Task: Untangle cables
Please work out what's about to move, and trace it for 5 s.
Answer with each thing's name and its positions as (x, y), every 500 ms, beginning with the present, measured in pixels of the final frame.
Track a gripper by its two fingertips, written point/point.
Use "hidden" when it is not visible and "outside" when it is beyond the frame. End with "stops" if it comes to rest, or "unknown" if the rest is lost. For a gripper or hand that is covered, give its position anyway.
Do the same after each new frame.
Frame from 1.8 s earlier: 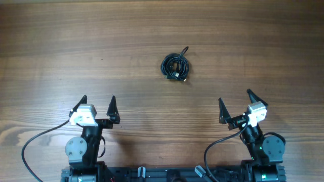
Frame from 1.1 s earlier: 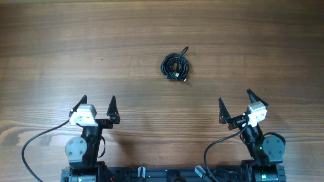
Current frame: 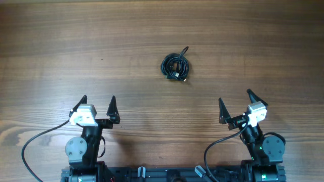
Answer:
robot's left gripper: (87, 96)/(113, 96) (87, 96)/(113, 96) (87, 96)/(113, 96) (87, 96)/(113, 96) (86, 96)/(113, 96) (86, 96)/(112, 96) (90, 94)/(116, 97) (96, 89)/(122, 96) (101, 77)/(125, 82) (101, 67)/(124, 68) (102, 67)/(125, 68)
robot's right gripper: (220, 99)/(247, 90) (220, 99)/(247, 90) (220, 99)/(247, 90) (220, 99)/(247, 90) (220, 99)/(246, 90) (213, 104)/(238, 90) (209, 107)/(232, 92) (206, 100)/(227, 82) (201, 87)/(217, 72) (203, 67)/(219, 57) (203, 50)/(220, 46)

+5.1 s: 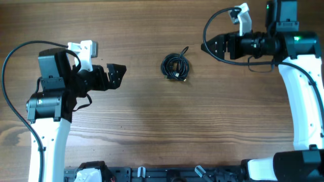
black cable bundle: (175, 66) (175, 66) (175, 66) (175, 66) (175, 66) (172, 70) (170, 74) (159, 78) (142, 83) stops
robot's left gripper: (102, 67)/(125, 68) (99, 70)/(121, 64) (93, 72)/(114, 61) (93, 73)/(113, 61) (93, 73)/(113, 61) (93, 73)/(113, 60) (93, 73)/(113, 60) (102, 66)/(119, 55) (110, 65)/(126, 55) (109, 67)/(124, 56) (128, 75)/(140, 70)
robot's right gripper: (202, 46)/(219, 41) (179, 44)/(196, 44) (173, 56)/(188, 58) (166, 65)/(180, 66) (165, 65)/(177, 66) (166, 70)/(176, 71) (163, 77)/(168, 77) (145, 77)/(148, 78) (136, 72)/(148, 76) (154, 58)/(167, 64) (181, 41)/(194, 47)

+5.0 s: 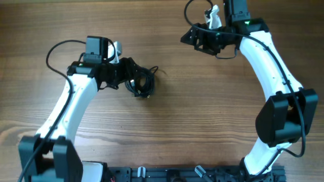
black cable bundle: (140, 82) (140, 82) (140, 82) (140, 82) (140, 81) (158, 57) (161, 70) (158, 84) (157, 88) (162, 94) (163, 95)
robot's left gripper: (128, 75)/(140, 70) (117, 83)/(126, 76) (124, 86)/(132, 79) (124, 84)/(133, 76) (124, 84)/(133, 76) (127, 79)/(136, 73) (122, 62)/(131, 56) (122, 61)/(131, 55) (122, 62)/(131, 56) (136, 77)/(145, 74) (145, 91)/(149, 92)
robot's right gripper: (181, 41)/(194, 47) (158, 59)/(171, 62) (148, 74)/(159, 77) (147, 70)/(152, 72) (150, 74)/(150, 74) (153, 54)/(153, 54) (159, 60)/(160, 60) (155, 79)/(156, 79) (170, 82)/(171, 82) (168, 73)/(187, 76) (169, 73)/(187, 75)

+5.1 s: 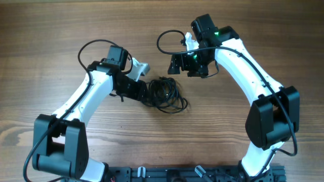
black cable bundle: (163, 95) (164, 95) (167, 95) (166, 95) (167, 94) (163, 88) (164, 83) (161, 73) (163, 66) (164, 67) (165, 69)
robot's left gripper: (145, 94)/(149, 95) (147, 96)/(154, 100) (155, 98)/(161, 102) (156, 105)/(158, 106) (164, 92)/(164, 92) (160, 75)/(160, 75) (165, 65)/(165, 65) (166, 53)/(166, 53) (168, 39)/(166, 28) (157, 69)/(167, 51) (132, 65)/(148, 52)
robot's right gripper: (169, 73)/(188, 75) (169, 73)/(188, 75) (169, 72)/(188, 75) (169, 72)/(188, 75) (169, 72)/(188, 74) (166, 72)/(184, 74) (166, 72)/(184, 75) (167, 70)/(184, 73) (163, 63)/(179, 68) (180, 61)/(196, 67) (180, 51)/(189, 53)

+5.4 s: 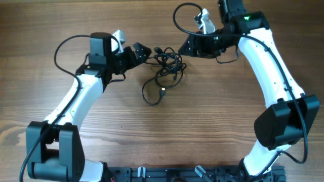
black cable bundle: (166, 71) (165, 72) (164, 72) (161, 74) (153, 80) (155, 75) (151, 68) (156, 60) (160, 58) (158, 66) (157, 71)
robot's left gripper: (134, 59)/(150, 51) (157, 63)/(171, 59) (171, 63)/(181, 61) (180, 64)/(180, 64) (165, 65)/(165, 65) (166, 56)/(166, 56) (162, 41)/(162, 41) (137, 29)/(137, 29) (115, 61)/(115, 61) (138, 77)/(138, 77) (132, 87)/(132, 87)
robot's right gripper: (179, 52)/(190, 54) (204, 36)/(218, 42) (213, 37)/(228, 45) (211, 42)/(227, 49) (186, 48)/(199, 51) (168, 56)/(178, 55) (154, 65)/(160, 62) (171, 63)/(172, 63) (204, 54)/(205, 54) (191, 53)/(205, 57) (154, 63)/(166, 65)

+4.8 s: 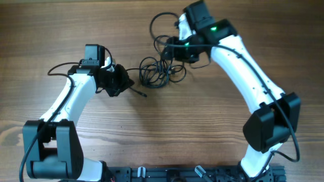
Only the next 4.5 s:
black cable bundle: (157, 71) (157, 72) (157, 72) (159, 69) (162, 65) (165, 61) (171, 70) (181, 77) (185, 79) (185, 80)
robot's left gripper: (134, 83)/(134, 83) (131, 88)/(131, 88) (131, 90)/(131, 90) (131, 90)/(131, 90) (129, 90)/(129, 90) (131, 74)/(131, 74) (132, 62)/(132, 62) (116, 83)/(136, 73) (125, 58)/(147, 51) (165, 72)/(183, 69)
robot's right gripper: (162, 56)/(174, 58) (147, 70)/(157, 71) (146, 73)/(156, 75) (152, 75)/(158, 76) (160, 59)/(160, 59) (222, 24)/(222, 24) (253, 55)/(253, 55) (251, 73)/(254, 74) (238, 65)/(257, 76) (236, 62)/(254, 74)

